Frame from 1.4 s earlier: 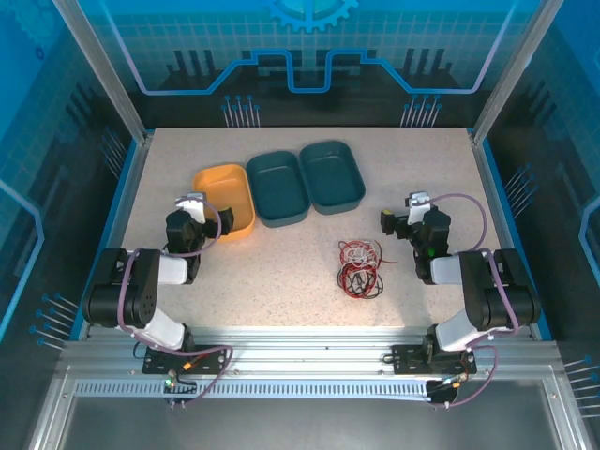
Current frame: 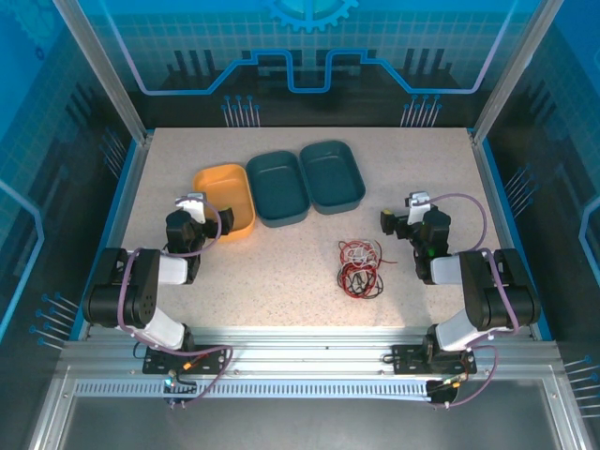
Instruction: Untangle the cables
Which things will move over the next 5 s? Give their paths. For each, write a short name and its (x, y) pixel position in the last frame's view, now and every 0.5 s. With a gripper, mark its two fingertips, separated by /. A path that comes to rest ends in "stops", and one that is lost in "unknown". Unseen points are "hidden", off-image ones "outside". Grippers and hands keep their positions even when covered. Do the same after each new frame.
red cable: (360, 262) (360, 262) (360, 262) (360, 262) (359, 262) (359, 262) (344, 260) (330, 259) (325, 260) stops
red cable: (358, 261) (358, 261) (358, 261) (358, 261) (357, 261) (356, 262) (341, 259) (326, 259) (322, 262) stops
red cable: (361, 278) (361, 278) (361, 278) (361, 278) (360, 278) (359, 278) (345, 274) (331, 272) (326, 274) stops
black cable: (361, 279) (361, 279) (361, 279) (361, 279) (361, 279) (361, 279) (348, 276) (335, 274) (331, 275) stops
white cable: (359, 259) (359, 259) (359, 259) (359, 259) (359, 259) (358, 259) (343, 256) (328, 256) (323, 258) stops
robot's left gripper: (197, 208)/(226, 208) (195, 205)/(226, 205) (183, 197)/(214, 192) (260, 232)/(287, 236) (304, 260)/(329, 268) (340, 253)/(352, 258) (337, 258)/(338, 258) (307, 258)/(308, 258) (303, 260)/(308, 261) stops
robot's right gripper: (387, 210)/(418, 206) (395, 205)/(427, 202) (405, 199)/(439, 204) (389, 238)/(414, 243) (374, 267)/(391, 271) (376, 272)/(392, 277) (371, 279)/(377, 281) (369, 273)/(369, 273) (347, 264)/(356, 267) (326, 264)/(336, 269) (326, 263)/(335, 268)

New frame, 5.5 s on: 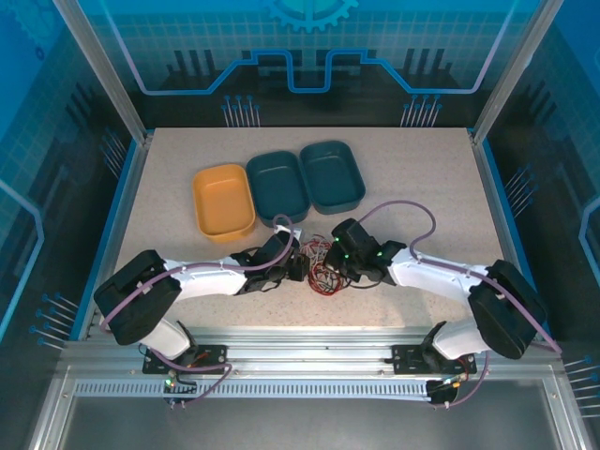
red cable: (323, 260) (326, 257) (343, 253) (369, 242) (391, 222) (382, 194) (354, 162) (338, 153) (331, 166) (331, 179) (333, 182)
red cable: (325, 274) (326, 270) (334, 271) (339, 267) stops
robot's left gripper: (303, 262)/(306, 263) (301, 262)/(302, 262) (297, 263)/(297, 263) (295, 263)/(295, 263) (295, 263)/(295, 263) (294, 262)/(297, 262) (283, 250)/(310, 253) (263, 239)/(294, 241) (253, 239)/(284, 238) stops
robot's right gripper: (328, 263)/(328, 263) (343, 257)/(343, 257) (371, 240)/(371, 240) (393, 224)/(393, 224) (408, 199)/(408, 199) (402, 171)/(402, 171) (366, 131)/(366, 131) (340, 115)/(340, 115) (335, 146)/(335, 146) (328, 170)/(328, 170) (333, 181)/(333, 181)

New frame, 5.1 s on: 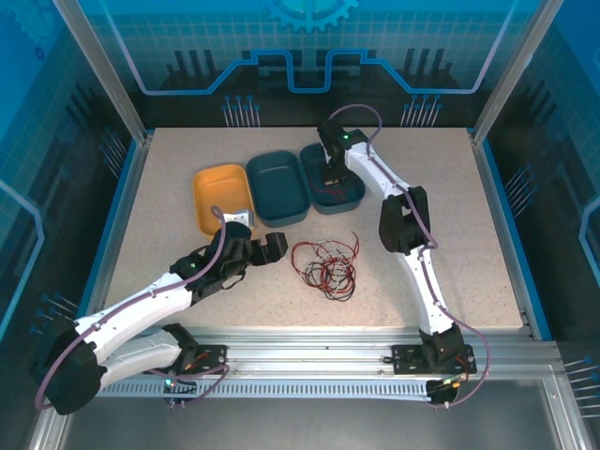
red cable: (322, 262) (322, 262) (322, 262) (322, 262) (323, 262) (328, 260) (329, 241) (328, 236) (327, 234) (327, 233) (334, 215)
robot's left gripper: (252, 244)/(281, 239) (248, 245)/(277, 239) (251, 246)/(280, 240) (270, 245)/(291, 241) (285, 261)/(294, 259) (301, 260)/(302, 260) (304, 233)/(304, 233) (304, 223)/(304, 223) (303, 222)/(303, 222) (299, 222)/(303, 223) (274, 226)/(303, 231)
robot's right gripper: (334, 182)/(334, 182) (330, 183)/(337, 181) (339, 162)/(352, 160) (350, 203)/(368, 201) (355, 222)/(390, 223) (350, 220)/(385, 221) (340, 215)/(370, 215) (335, 226)/(350, 224) (330, 231)/(343, 229) (333, 229)/(333, 229) (352, 202)/(352, 202)

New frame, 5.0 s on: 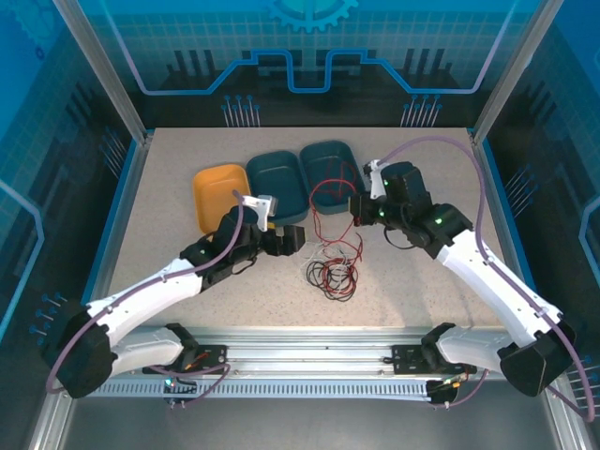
red cable: (334, 215) (338, 193) (338, 176) (336, 175) (332, 176) (343, 170) (363, 148) (357, 141) (347, 142) (337, 148) (333, 158)
robot's left gripper: (274, 226)/(302, 231) (258, 223)/(287, 226) (262, 230)/(291, 233) (288, 231)/(305, 237) (317, 244)/(327, 252) (325, 253)/(326, 253) (321, 259)/(321, 259) (313, 253)/(327, 260) (280, 233)/(304, 244) (259, 233)/(287, 243) (256, 235)/(285, 244)
robot's right gripper: (352, 202)/(352, 202) (367, 163)/(367, 163) (358, 151)/(358, 151) (357, 147)/(357, 147) (350, 148)/(350, 148) (364, 141)/(364, 141) (394, 119)/(394, 119) (378, 106)/(378, 106) (362, 106)/(362, 106) (355, 117)/(355, 117) (340, 123)/(340, 123)

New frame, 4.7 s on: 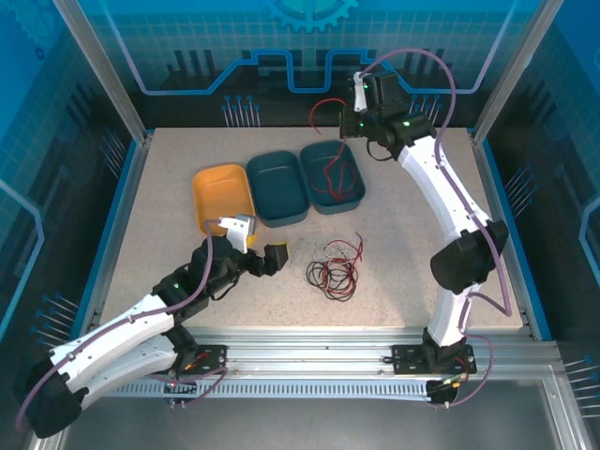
red cable: (333, 152) (334, 163) (335, 175) stops
robot's left gripper: (257, 235)/(285, 244) (256, 236)/(285, 245) (255, 236)/(284, 244) (254, 235)/(283, 242) (250, 236)/(280, 241) (250, 237)/(279, 243) (250, 237)/(279, 243) (251, 240)/(281, 244) (261, 243)/(290, 245) (279, 251)/(308, 251) (293, 253)/(322, 254)
robot's right gripper: (345, 119)/(345, 119) (345, 131)/(345, 131) (354, 162)/(354, 162) (352, 176)/(352, 176) (338, 176)/(338, 176) (343, 174)/(346, 173) (344, 159)/(355, 155) (346, 165)/(370, 159) (364, 213)/(399, 216) (362, 246)/(384, 250) (354, 253)/(364, 256)

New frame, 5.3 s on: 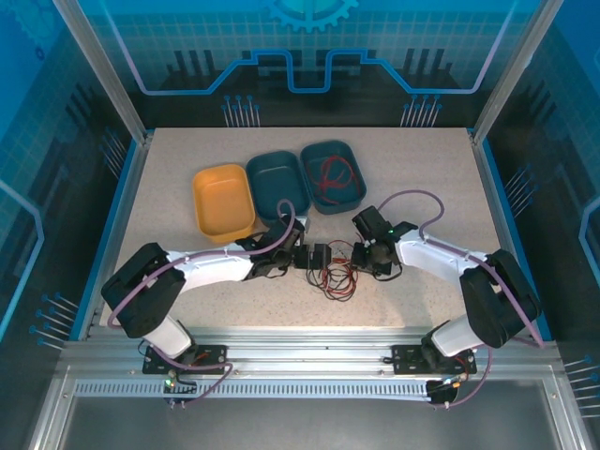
red cable: (342, 265) (340, 265) (337, 265) (337, 264) (339, 259) (341, 254) (344, 234) (345, 212) (342, 204) (335, 200) (331, 197)
white cable: (328, 258) (328, 258) (326, 258) (326, 257) (328, 254) (329, 251) (332, 246) (337, 239) (335, 237) (325, 246) (319, 251)
robot's left gripper: (298, 254)/(327, 255) (300, 254)/(329, 256) (300, 255)/(328, 256) (300, 255)/(328, 257) (300, 255)/(328, 257) (292, 256)/(321, 257) (292, 252)/(322, 253) (290, 253)/(319, 254) (300, 239)/(321, 245) (316, 238)/(327, 243) (311, 246)/(316, 248)
robot's right gripper: (357, 266)/(364, 268) (355, 272)/(360, 273) (350, 274)/(357, 275) (349, 275)/(355, 276) (354, 278)/(354, 278) (359, 257)/(359, 257) (361, 222)/(361, 222) (365, 204)/(365, 204) (363, 197)/(363, 197) (349, 196)/(349, 196) (356, 184)/(356, 184)

